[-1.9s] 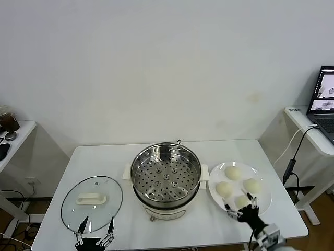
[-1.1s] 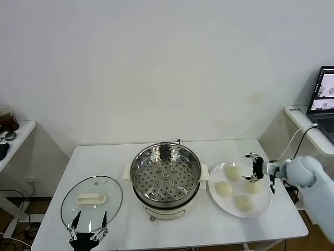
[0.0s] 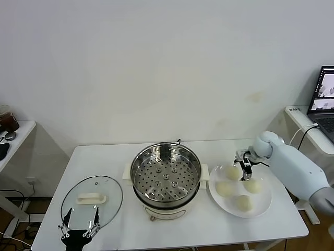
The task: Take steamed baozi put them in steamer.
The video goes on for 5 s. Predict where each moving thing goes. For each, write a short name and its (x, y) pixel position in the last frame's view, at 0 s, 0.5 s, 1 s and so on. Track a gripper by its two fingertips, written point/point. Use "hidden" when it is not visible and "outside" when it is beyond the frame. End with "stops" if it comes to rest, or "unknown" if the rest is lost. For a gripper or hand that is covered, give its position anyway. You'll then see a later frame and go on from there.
white steamed baozi: (233, 173) (232, 172) (231, 168) (226, 149) (192, 145) (165, 158) (161, 161) stops
robot's left gripper: (72, 209)/(97, 208) (70, 208)/(96, 208) (70, 208)/(96, 208) (72, 205)/(98, 205) (70, 204)/(96, 204) (67, 204)/(93, 204) (67, 204)/(93, 203) (66, 203)/(92, 203) (63, 202)/(90, 201) (63, 197)/(90, 197) (61, 197)/(88, 197)
robot's right gripper: (234, 165)/(239, 180) (231, 167)/(235, 179) (232, 168)/(234, 175) (225, 147)/(229, 155) (188, 138)/(194, 146) (158, 157)/(167, 162) (157, 159)/(167, 161) (152, 157)/(171, 159) (166, 142)/(184, 152) (210, 150)/(221, 168) (228, 169)/(237, 187)

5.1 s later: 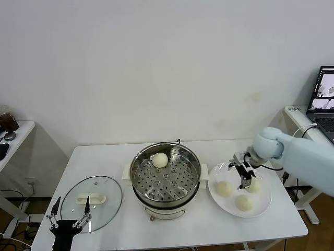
white steamed baozi: (224, 189) (224, 189) (223, 188) (225, 180) (213, 162) (178, 152) (154, 167) (149, 175) stops
robot's left gripper: (60, 197)/(88, 197) (58, 197)/(86, 197) (57, 197)/(85, 196) (57, 197)/(85, 196) (64, 192)/(91, 192) (63, 190)/(89, 190) (60, 190)/(87, 190) stops
robot's right gripper: (228, 171)/(237, 189) (223, 178)/(230, 196) (220, 181)/(225, 194) (224, 180)/(227, 188) (215, 150)/(218, 159) (175, 148)/(178, 159) (152, 164)/(154, 174) (147, 168)/(150, 183) (155, 158)/(161, 177) (207, 155)/(217, 174) (240, 175)/(251, 194)

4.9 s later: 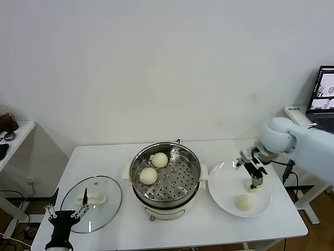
white steamed baozi: (244, 203) (244, 203) (244, 203) (244, 202) (241, 190) (220, 161) (178, 169) (168, 178) (171, 184) stops
robot's left gripper: (58, 188)/(85, 188) (57, 190)/(84, 190) (56, 191)/(83, 190) (55, 191)/(83, 190) (56, 189)/(84, 189) (54, 186)/(82, 186) (51, 186)/(79, 185) (46, 187)/(75, 186) (46, 188)/(75, 186) (46, 187)/(74, 186) (45, 183)/(73, 182)
robot's right gripper: (237, 171)/(248, 190) (244, 189)/(254, 208) (242, 192)/(251, 210) (241, 197)/(246, 208) (243, 188)/(247, 198) (217, 149)/(222, 159) (171, 163)/(180, 171) (162, 178)/(173, 181) (165, 185)/(178, 186) (162, 176)/(183, 178) (193, 148)/(208, 164)

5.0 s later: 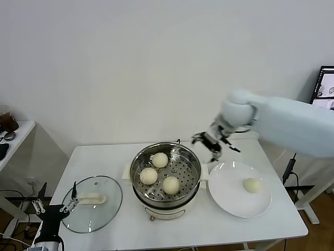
white steamed baozi: (252, 185) (252, 185) (252, 185) (251, 185) (249, 179) (245, 170) (215, 155) (184, 156) (176, 162) (177, 164) (177, 165)
robot's right gripper: (193, 148)/(208, 164) (243, 162)/(252, 180) (259, 173)/(266, 191) (252, 174)/(258, 192) (248, 179)/(252, 190) (249, 175)/(252, 184) (215, 146)/(217, 156) (180, 155)/(183, 165) (176, 160)/(179, 169) (176, 155)/(180, 172) (177, 147)/(178, 167)

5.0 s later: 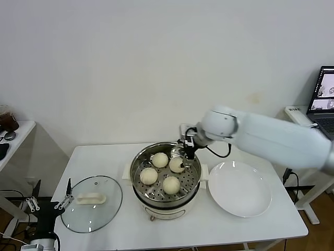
glass lid with white handle: (92, 204) (92, 204) (92, 204) (92, 204) (92, 204) (92, 204) (90, 203) (86, 201) (75, 185) (110, 171) (147, 169)
robot's left gripper: (39, 180)/(69, 179) (39, 183)/(68, 181) (42, 182)/(71, 183) (58, 189)/(71, 200) (75, 190)/(80, 202) (84, 187)/(87, 199) (89, 182)/(91, 190) (87, 184)/(88, 185) (71, 167)/(72, 168) (102, 151)/(104, 153) (142, 148)/(143, 150)
robot's right gripper: (177, 147)/(178, 167) (184, 133)/(174, 152) (219, 143)/(200, 155) (263, 176)/(239, 180) (275, 186)/(250, 188) (276, 189)/(250, 191) (275, 190)/(250, 192) (271, 189)/(246, 192) (265, 189)/(241, 194) (260, 191)/(237, 196) (254, 192)/(232, 198)

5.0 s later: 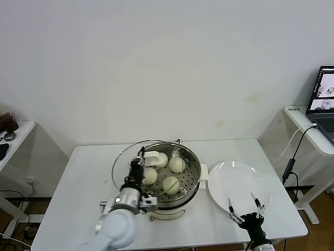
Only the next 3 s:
glass lid with white handle: (147, 169) (163, 170) stops
robot's left gripper: (142, 148)/(143, 150) (159, 149)/(159, 151) (165, 150)/(165, 152) (163, 152)/(163, 154) (161, 152)/(165, 162) (122, 171)/(145, 181) (91, 213)/(117, 214)
robot's right gripper: (254, 192)/(232, 198) (252, 194)/(230, 199) (251, 194)/(229, 200) (249, 194)/(228, 200) (249, 194)/(228, 201) (244, 196)/(223, 203) (232, 205)/(211, 212)

